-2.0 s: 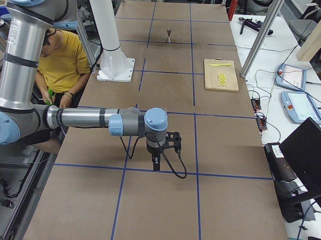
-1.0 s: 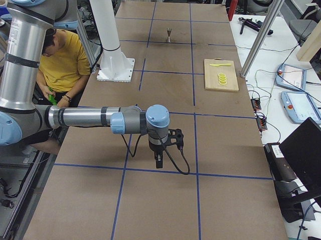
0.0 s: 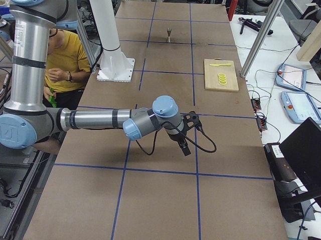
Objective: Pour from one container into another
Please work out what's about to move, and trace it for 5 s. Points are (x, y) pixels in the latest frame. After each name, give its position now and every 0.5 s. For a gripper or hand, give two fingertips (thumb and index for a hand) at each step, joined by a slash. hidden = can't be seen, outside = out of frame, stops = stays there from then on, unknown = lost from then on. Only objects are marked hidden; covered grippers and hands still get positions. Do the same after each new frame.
hand on the right: (50, 70)/(48, 73) (50, 64)/(47, 66) (50, 58)/(46, 60) (49, 56)/(45, 57) (48, 55)/(44, 57) (48, 55)/(43, 57) (47, 58)/(42, 60) (46, 59)/(41, 62) (47, 62)/(42, 65) (53, 80)/(51, 83) (58, 98)/(59, 102)
robot's left gripper: outside outside (189, 1)/(183, 5) (186, 7)/(181, 11) (180, 14)/(176, 19) (174, 21)/(171, 26) (172, 27)/(169, 32) (171, 31)/(168, 36) (171, 34)/(168, 39) (171, 37)/(170, 39) (171, 35)/(170, 37)

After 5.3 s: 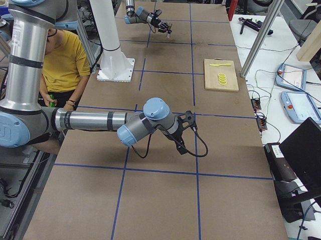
metal jigger: (169, 31) (170, 36) (171, 42) (172, 46) (173, 48) stops
robot's left gripper: (170, 33)/(169, 35) (168, 37)/(166, 38) (169, 42)/(167, 43) (173, 52)/(171, 52) (174, 54)/(172, 54) stops
robot's right gripper: (180, 135)/(186, 151) (180, 135)/(186, 151) (181, 134)/(187, 150) (182, 131)/(187, 147) (181, 113)/(184, 128) (177, 91)/(180, 104) (174, 95)/(176, 106) (170, 97)/(170, 107) (168, 99)/(168, 109) (166, 103)/(166, 113) (165, 109)/(164, 118)

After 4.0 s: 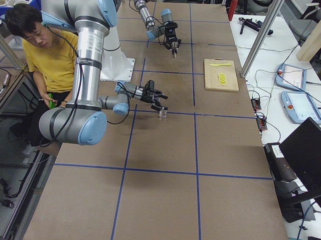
small clear glass cup: (162, 113) (162, 113) (162, 113) (163, 113) (163, 110) (164, 108) (169, 99) (175, 88) (180, 73) (183, 57) (180, 52)
hand on the left: (55, 101)/(50, 106) (53, 100)/(50, 105) (51, 99)/(51, 105) (49, 97)/(51, 103) (46, 83)/(48, 88) (43, 70)/(44, 72) (41, 64)/(41, 66) (39, 59)/(39, 61) (39, 72)/(38, 76) (41, 89)/(38, 94) (41, 91)/(40, 97)
robot's right gripper: (168, 99)/(168, 109) (166, 104)/(166, 113) (165, 109)/(164, 119) (165, 111)/(165, 119) (167, 113)/(167, 118) (167, 109)/(168, 114) (169, 102)/(171, 106) (176, 88)/(178, 92) (185, 74)/(187, 76) (185, 59)/(188, 61) (179, 55)/(182, 56)

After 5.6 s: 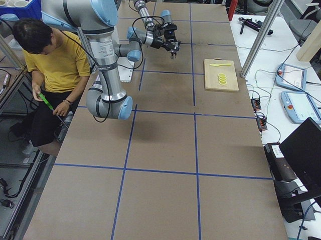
green-handled reacher tool: (51, 107) (50, 110) (51, 109) (53, 107) (55, 106) (54, 106) (54, 106) (55, 105) (56, 104) stops
hand on the left: (41, 94)/(42, 100) (35, 97)/(37, 103) (36, 98)/(38, 103) (41, 96)/(41, 102) (44, 94)/(44, 101) (44, 94)/(44, 101) (44, 93)/(44, 100) (44, 92)/(44, 99) (45, 92)/(45, 98) stops
hand on the right: (53, 113)/(57, 116) (52, 115)/(55, 118) (51, 113)/(54, 117) (52, 109)/(55, 113) (52, 105)/(55, 110) (52, 105)/(55, 110) (51, 105)/(55, 110) (52, 105)/(56, 110) (54, 105)/(57, 110) (56, 105)/(58, 110) (57, 106)/(59, 111)
robot's right gripper: (176, 50)/(179, 50) (176, 49)/(179, 49) (176, 49)/(179, 48) (176, 49)/(179, 48) (177, 48)/(180, 46) (178, 47)/(181, 44) stops

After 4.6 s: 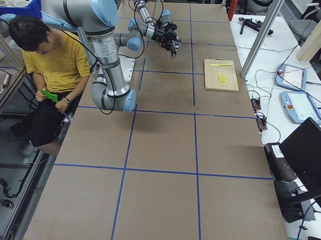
metal jigger: (173, 51) (173, 51) (173, 51) (173, 51) (174, 49) (175, 46) (176, 43) (175, 36) (174, 27) (172, 24) (171, 24)
small clear glass cup: (176, 43) (177, 41) (177, 39) (179, 37) (180, 39) (182, 45) (184, 50) stops
robot's left gripper: (174, 56)/(172, 57) (174, 56)/(172, 57) (174, 56)/(172, 56) (174, 56)/(172, 56) (174, 55)/(172, 56) (175, 55)/(172, 55) (177, 51)/(174, 52) (176, 43)/(173, 44) (174, 33)/(172, 34) (175, 26)/(174, 26) (175, 27)/(173, 28)
robot's right gripper: (178, 47)/(181, 42) (178, 47)/(181, 42) (179, 43)/(182, 38) (180, 40)/(183, 36) (182, 40)/(185, 37) (184, 46)/(187, 46) (185, 53)/(188, 54) stops

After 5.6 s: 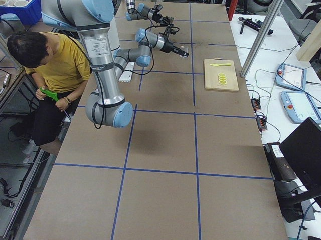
metal jigger: (170, 25) (170, 28) (169, 31) (169, 33) stops
robot's left gripper: (172, 28)/(171, 29) (172, 29)/(171, 31) (171, 33)/(170, 34) (171, 34)/(170, 36) (170, 36)/(169, 37) (169, 37)/(168, 38) (169, 37)/(168, 39) (169, 37)/(168, 39) (169, 37)/(167, 39) (169, 34)/(166, 38) (169, 28)/(167, 32)

